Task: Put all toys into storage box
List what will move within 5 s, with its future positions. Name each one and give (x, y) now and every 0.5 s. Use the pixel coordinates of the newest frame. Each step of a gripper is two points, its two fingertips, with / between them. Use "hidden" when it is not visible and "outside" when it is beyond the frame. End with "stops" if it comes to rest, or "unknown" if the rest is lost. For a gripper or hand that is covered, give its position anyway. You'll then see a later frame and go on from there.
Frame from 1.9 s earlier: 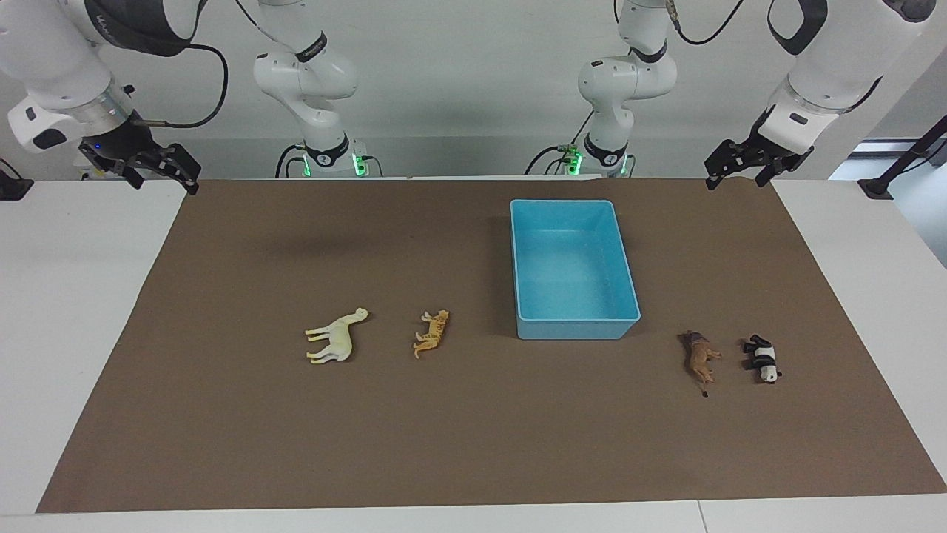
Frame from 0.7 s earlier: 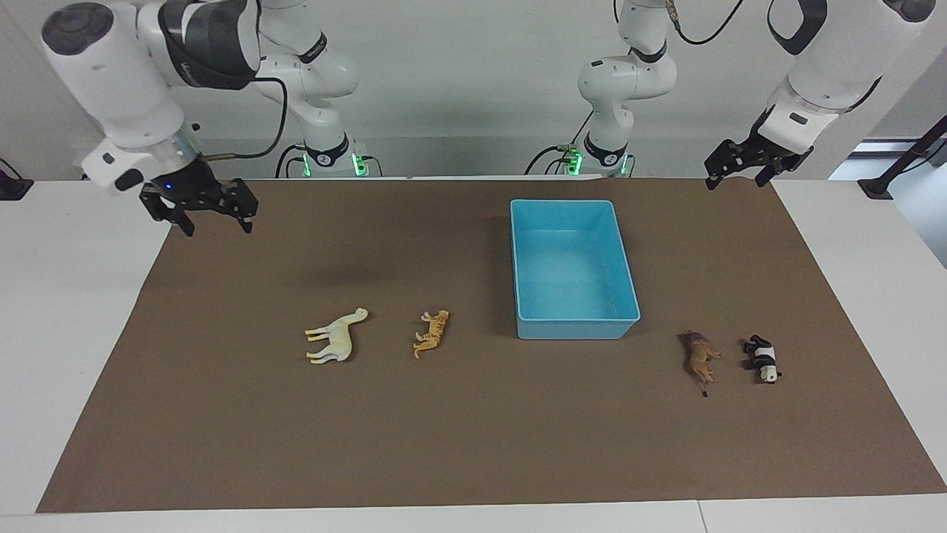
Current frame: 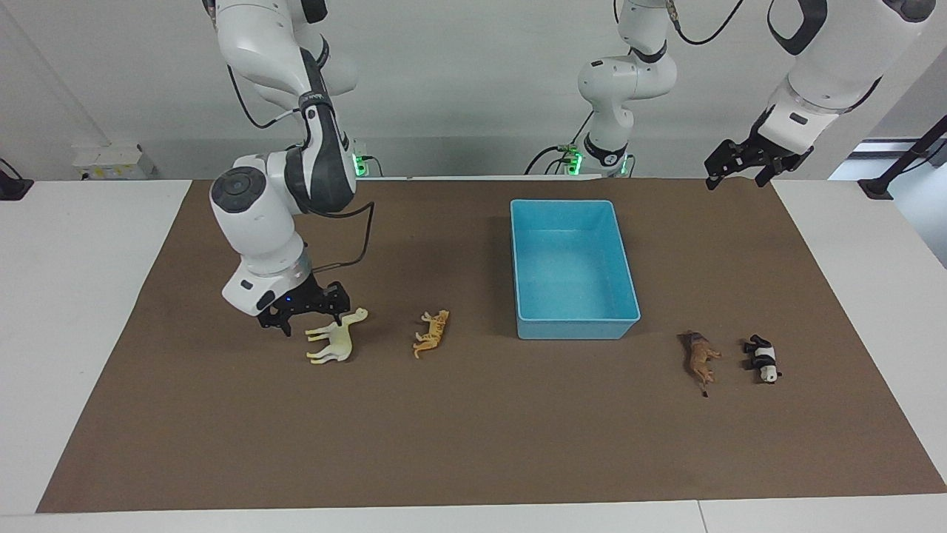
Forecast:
cream toy llama: (337, 338) (337, 338) (337, 338) (337, 338) (336, 339) (326, 329) (277, 266) (248, 204) (243, 187) (241, 178) (245, 172)
brown toy lion: (701, 357) (701, 357) (701, 357) (701, 357) (701, 357) (701, 357) (701, 357) (705, 357) (715, 335) (634, 294) (582, 278)
robot's left gripper: (714, 185)/(759, 181) (713, 183)/(758, 179) (722, 211)/(767, 206) (720, 297)/(762, 291) (706, 337)/(745, 330) (689, 349)/(727, 342) (682, 346)/(716, 340) (695, 346)/(712, 343) (704, 322)/(722, 318) (617, 270)/(634, 264) (569, 258)/(588, 252)
robot's right gripper: (291, 334)/(338, 324) (297, 346)/(341, 337) (309, 345)/(352, 336) (313, 345)/(355, 336) (322, 348)/(349, 342) (329, 341)/(347, 337) (272, 271)/(295, 267) (242, 204)/(267, 200) (239, 194)/(265, 191) (234, 179)/(261, 175) (237, 179)/(264, 175)

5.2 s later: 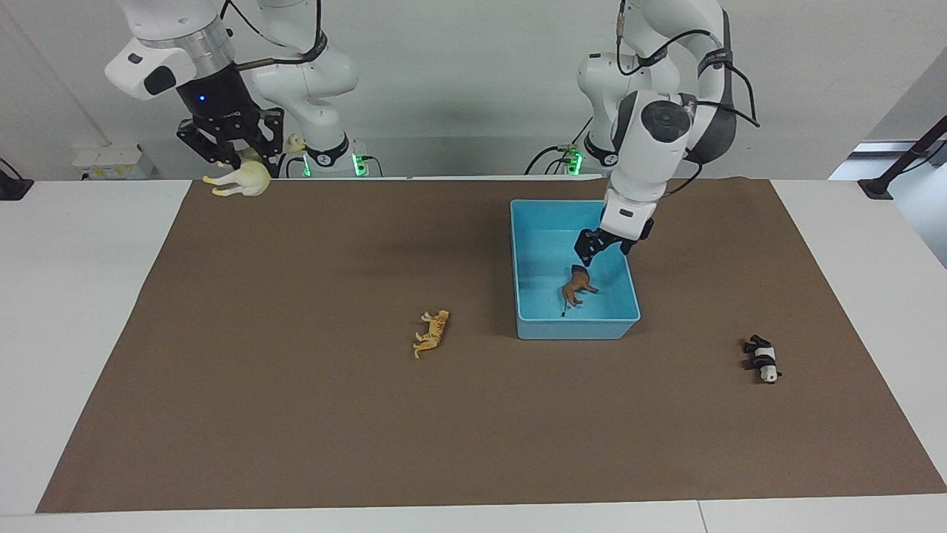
cream toy llama: (252, 172) (366, 184) (506, 230) (572, 281) (581, 300) stops
orange toy tiger: (432, 333) (432, 333) (432, 333) (432, 333) (432, 333) (432, 333) (432, 333) (432, 333) (431, 334) (431, 335) (443, 306)
black and white toy panda: (764, 360) (764, 360) (764, 360) (764, 360) (764, 360) (764, 359) (764, 357) (727, 314) (657, 282) (586, 250) (589, 253)
robot's left gripper: (588, 264)/(621, 253) (685, 282)/(726, 277) (753, 328)/(796, 324) (752, 357)/(795, 353) (756, 366)/(798, 361) (756, 368)/(791, 363) (753, 366)/(776, 362) (718, 326)/(741, 318) (615, 275)/(636, 265) (576, 265)/(597, 256) (581, 267)/(614, 252)
robot's right gripper: (246, 178)/(273, 174) (354, 187)/(378, 182) (523, 243)/(544, 237) (572, 278)/(593, 274) (534, 255)/(578, 258) (431, 280)/(474, 294) (399, 313)/(438, 328) (399, 327)/(439, 335) (411, 329)/(452, 335) (412, 333)/(445, 338) (425, 326)/(438, 329)

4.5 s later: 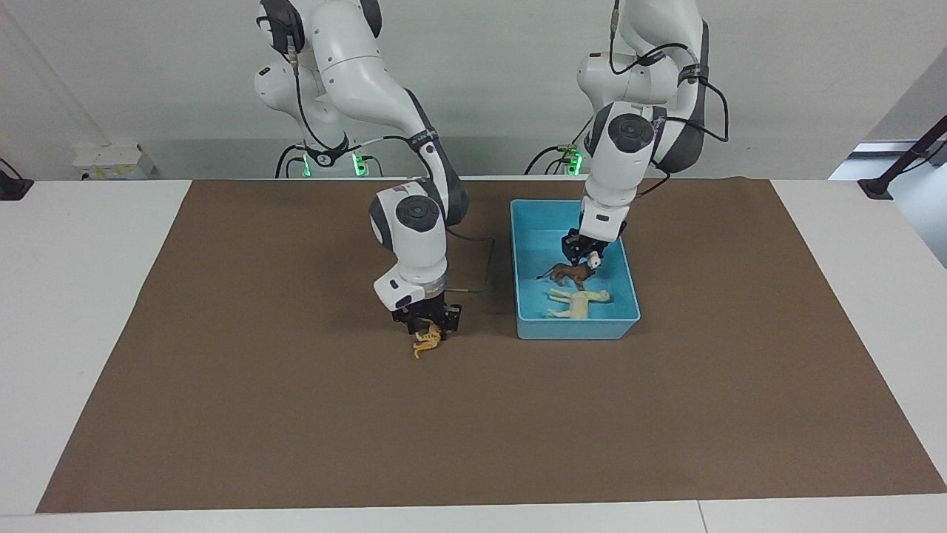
orange toy tiger: (431, 335) (443, 306) (455, 278) (568, 265) (594, 296) stops
robot's left gripper: (576, 265)/(597, 256) (581, 267)/(614, 253) (690, 252)/(729, 241) (728, 244)/(769, 239) (717, 221)/(760, 217) (699, 220)/(744, 218) (700, 227)/(745, 225) (705, 221)/(751, 219) stops
robot's right gripper: (412, 333)/(445, 338) (425, 326)/(438, 329) (449, 279)/(466, 281) (567, 262)/(583, 260) (585, 272)/(613, 272) (544, 251)/(591, 253) (352, 306)/(403, 307) (197, 302)/(251, 302) (119, 213)/(173, 212) (131, 163)/(185, 160) (121, 178)/(181, 177)

